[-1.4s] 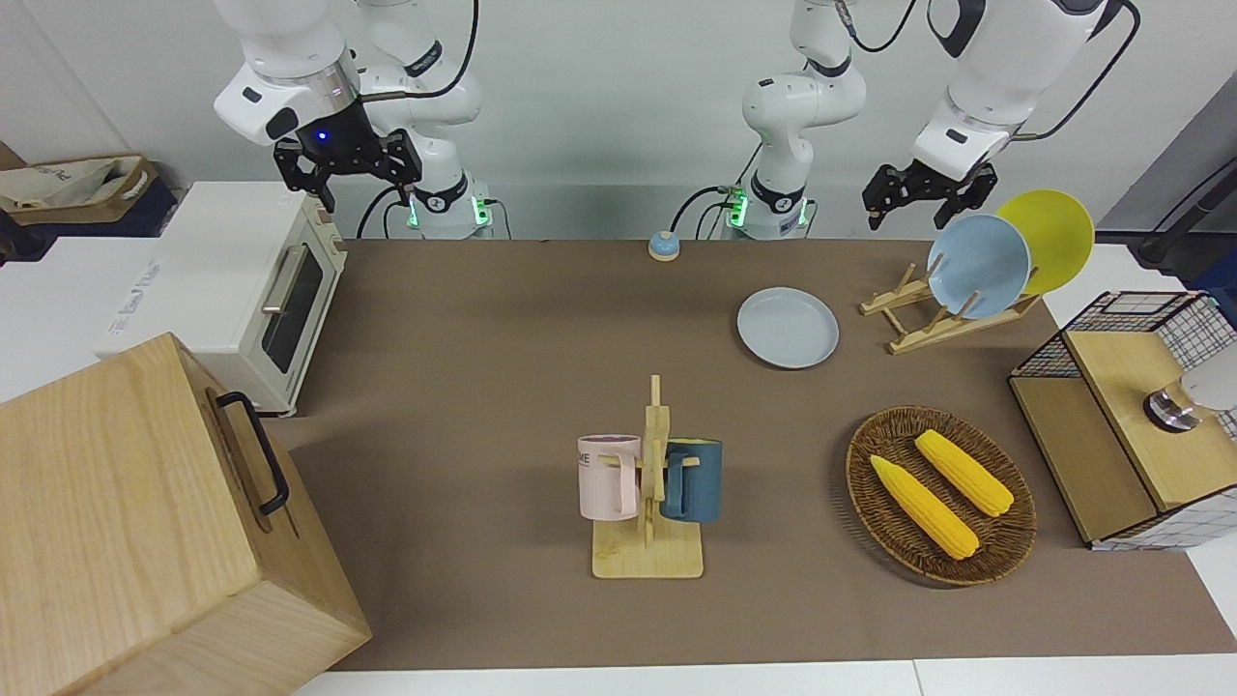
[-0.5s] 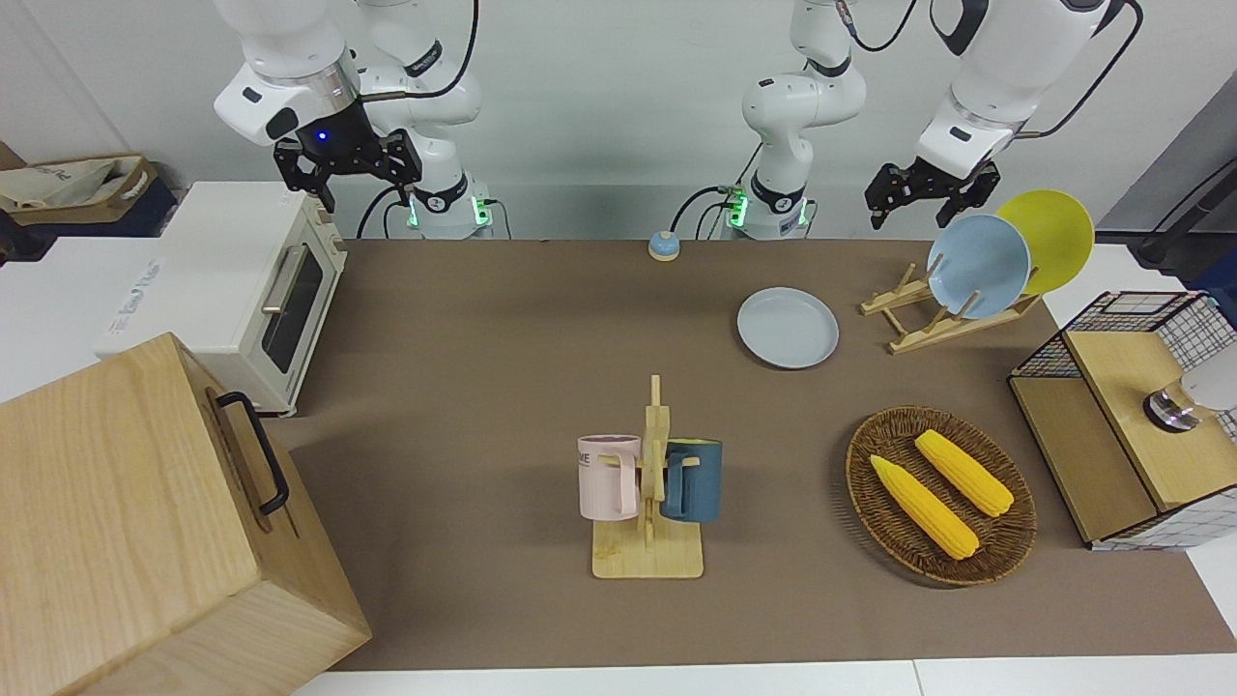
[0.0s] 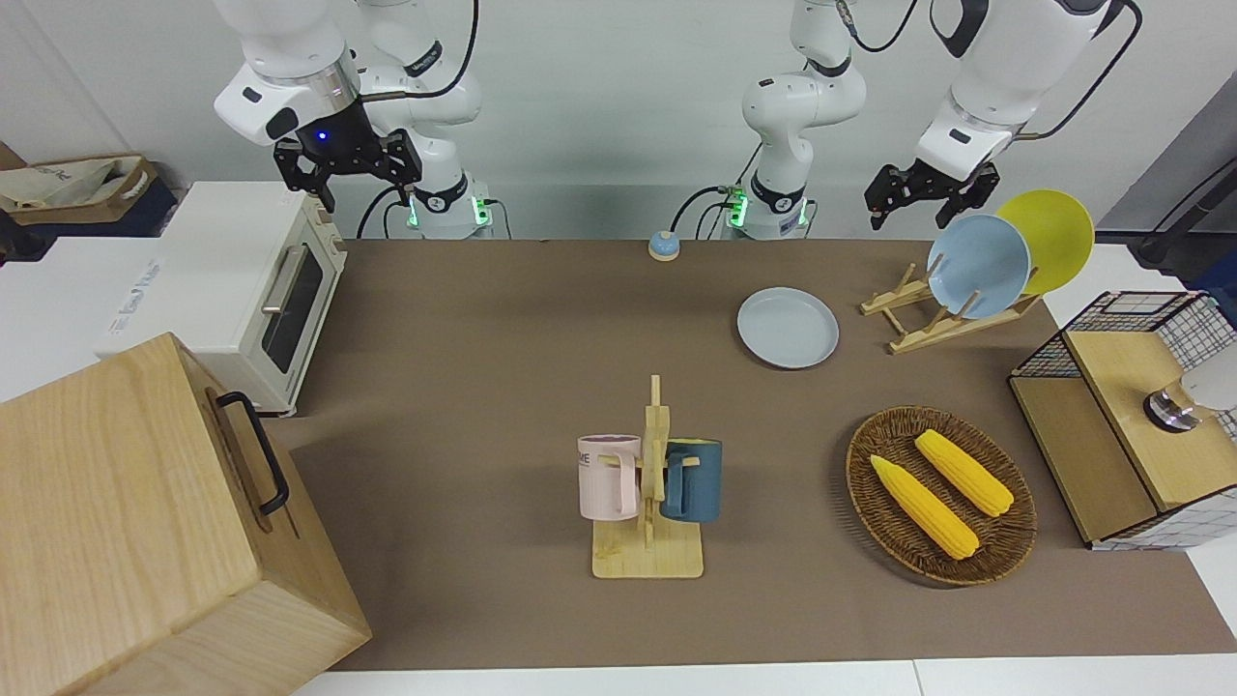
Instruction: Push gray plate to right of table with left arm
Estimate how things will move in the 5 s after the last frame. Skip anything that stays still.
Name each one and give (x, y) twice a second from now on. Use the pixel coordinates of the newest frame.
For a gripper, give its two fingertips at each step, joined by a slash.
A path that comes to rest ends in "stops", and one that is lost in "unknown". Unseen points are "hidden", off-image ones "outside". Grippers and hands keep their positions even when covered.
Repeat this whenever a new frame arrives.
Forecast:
robot's left gripper: (874, 228)/(934, 226) (868, 244)/(926, 241) (862, 263)/(919, 261) (856, 280)/(911, 277) (853, 285)/(908, 283) (851, 291)/(905, 289) (851, 295)/(905, 292) (853, 299)/(907, 296) (845, 307)/(897, 305) (834, 322)/(883, 319) (820, 331)/(868, 329)

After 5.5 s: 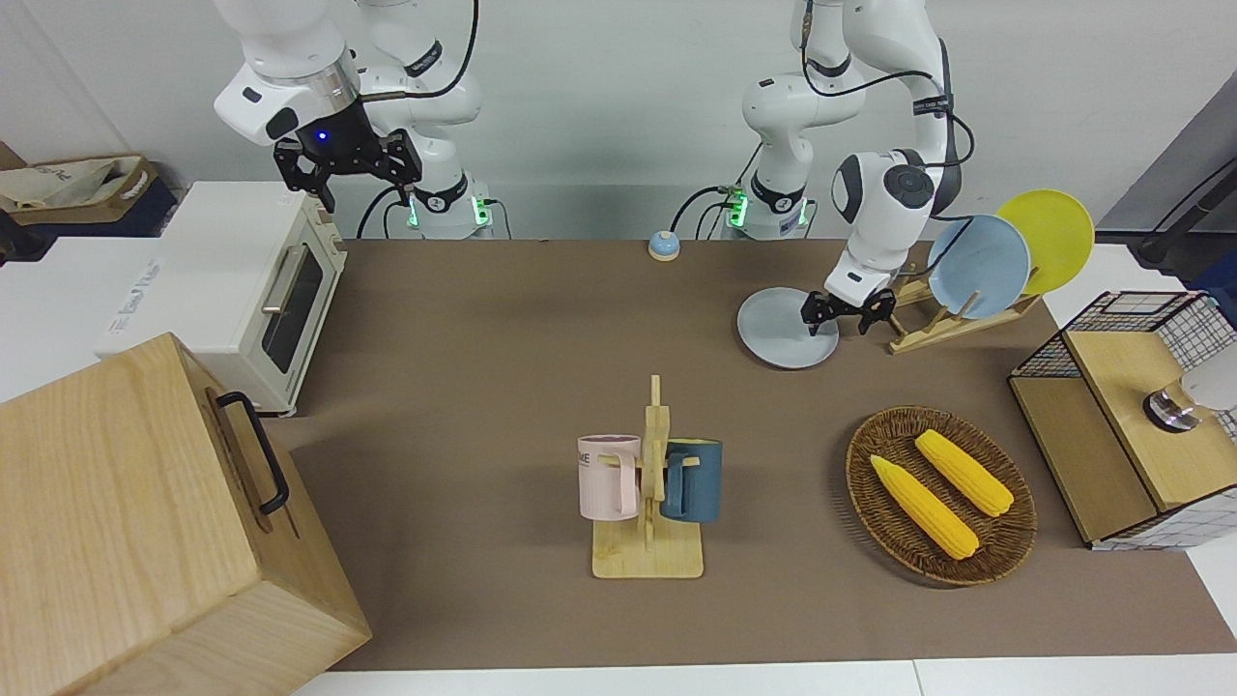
gray plate: (787, 327) (787, 327) (787, 327) (779, 330) (772, 334) (761, 336) (750, 337) (731, 337) (704, 335) (676, 333) (636, 336)
robot's left gripper: (812, 333)/(858, 331) (805, 334)/(851, 333) (807, 338)/(840, 337) (821, 339)/(824, 339) (819, 339)/(820, 339) (796, 339)/(797, 339) (794, 339)/(795, 339) (773, 337)/(774, 337) (728, 329)/(729, 329) (695, 327)/(696, 326) (662, 334)/(663, 334)

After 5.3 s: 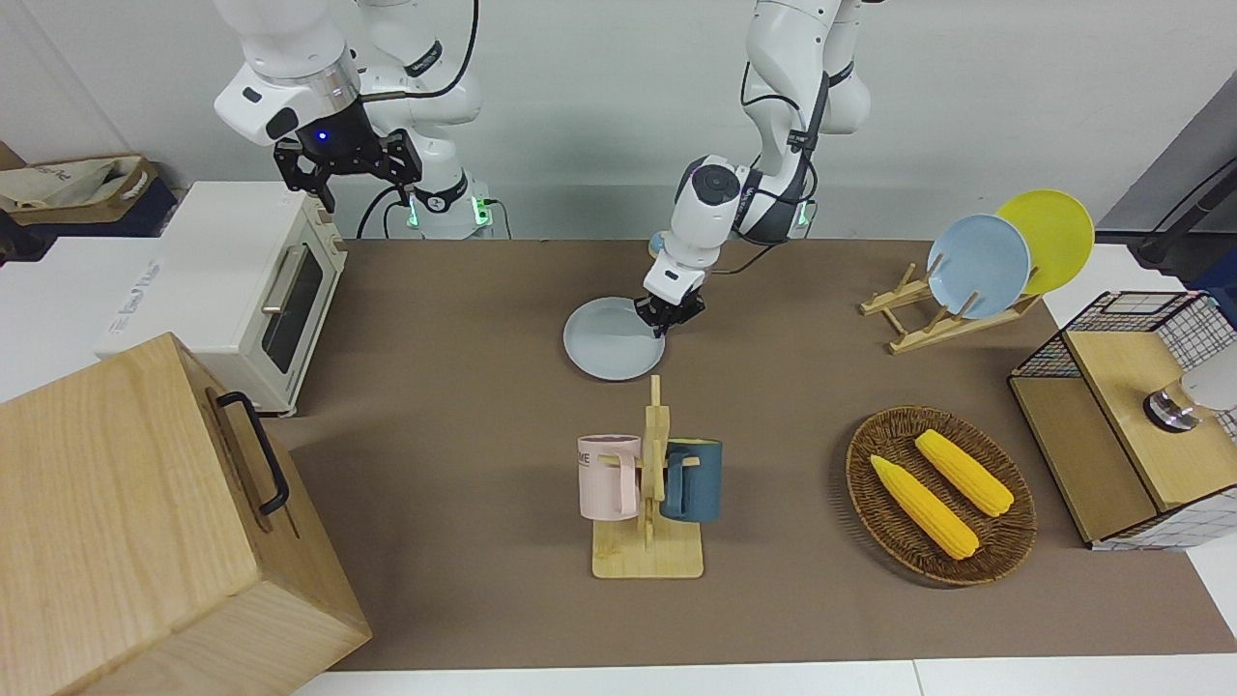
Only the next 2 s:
robot's left gripper: (653, 337)/(660, 337) (632, 337)/(675, 334) (675, 301)/(725, 300) (749, 255)/(804, 255) (799, 227)/(858, 227)

